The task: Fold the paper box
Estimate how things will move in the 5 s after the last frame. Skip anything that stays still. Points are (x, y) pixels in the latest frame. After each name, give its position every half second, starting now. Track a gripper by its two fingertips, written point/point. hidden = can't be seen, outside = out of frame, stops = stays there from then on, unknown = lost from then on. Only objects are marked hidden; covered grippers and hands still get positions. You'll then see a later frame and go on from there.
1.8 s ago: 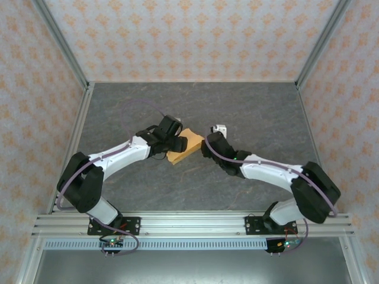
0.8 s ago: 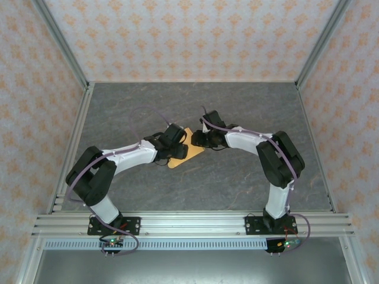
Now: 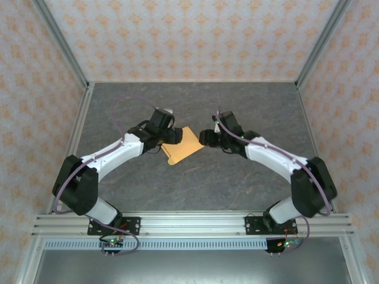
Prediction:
tan paper box: (183, 146) (182, 146) (182, 144) (181, 145) (182, 145) (181, 143) (183, 142) (185, 141) (187, 140) (188, 141) (190, 142)
robot's left gripper: (164, 132)/(179, 134) (157, 136)/(171, 138) (164, 139)/(176, 140) (166, 147)/(177, 146) (166, 147)/(176, 146) (167, 146)/(174, 144) (169, 145)/(175, 143) (174, 145)/(179, 143) (175, 145)/(180, 143) (177, 146)/(182, 143) (178, 150)/(184, 147)
robot's right gripper: (201, 138)/(210, 138) (190, 152)/(198, 156) (192, 150)/(194, 152) (195, 142)/(197, 143) (193, 143)/(196, 145) (194, 140)/(194, 141) (195, 139)/(195, 139) (198, 137)/(198, 137) (198, 135)/(198, 135) (193, 133)/(193, 133) (190, 137)/(190, 137)

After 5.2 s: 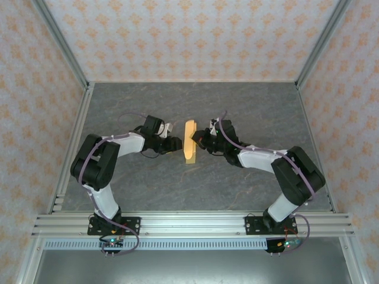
robot's left gripper: (175, 149)/(182, 147) (168, 148)/(182, 149) (173, 155)/(192, 161) (180, 150)/(197, 155) (184, 149)/(196, 153) (181, 148)/(198, 153) (182, 143)/(196, 147) (184, 144)/(192, 146) (178, 143)/(185, 145) (178, 141)/(184, 145) (185, 137)/(190, 143)
robot's right gripper: (192, 137)/(192, 137) (192, 137)/(192, 137) (192, 136)/(192, 136) (192, 136)/(192, 136) (193, 135)/(193, 135) (193, 135)/(193, 135) (193, 135)/(193, 135) (193, 135)/(193, 135) (194, 135)/(197, 138) (211, 118)/(217, 121) (225, 131)/(232, 128)

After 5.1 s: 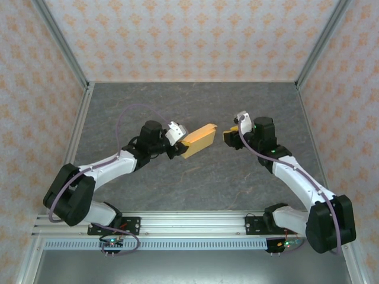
robot's right gripper: (225, 133)/(231, 129) (224, 136)/(230, 131) (224, 139)/(228, 134) (221, 140)/(224, 136) (221, 138)/(221, 137) (220, 133)/(220, 133) (220, 131)/(220, 131) (220, 131)/(220, 131) stops

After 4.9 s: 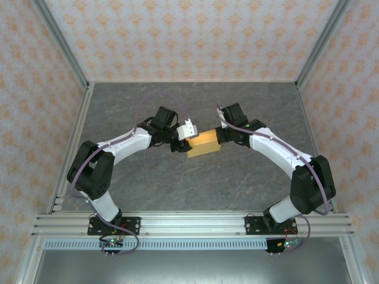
robot's left gripper: (191, 138)/(192, 146) (191, 138)/(193, 146) (189, 135)/(193, 149) (186, 132)/(191, 147) (182, 132)/(190, 144) (182, 138)/(190, 146) (183, 136)/(188, 140) (186, 137)/(187, 137) stops

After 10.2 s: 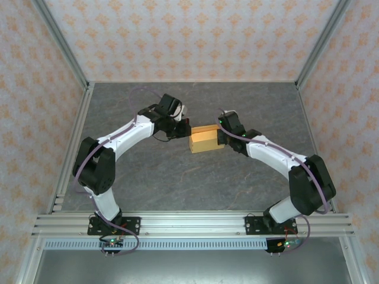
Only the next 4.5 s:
robot's left gripper: (190, 134)/(191, 134) (191, 133)/(191, 133) (189, 131)/(189, 131) (189, 130)/(189, 130) (191, 127)/(191, 127) (192, 124)/(192, 124) (190, 128)/(190, 128) (188, 129)/(188, 129) (186, 135)/(186, 135) (185, 135)/(185, 135)

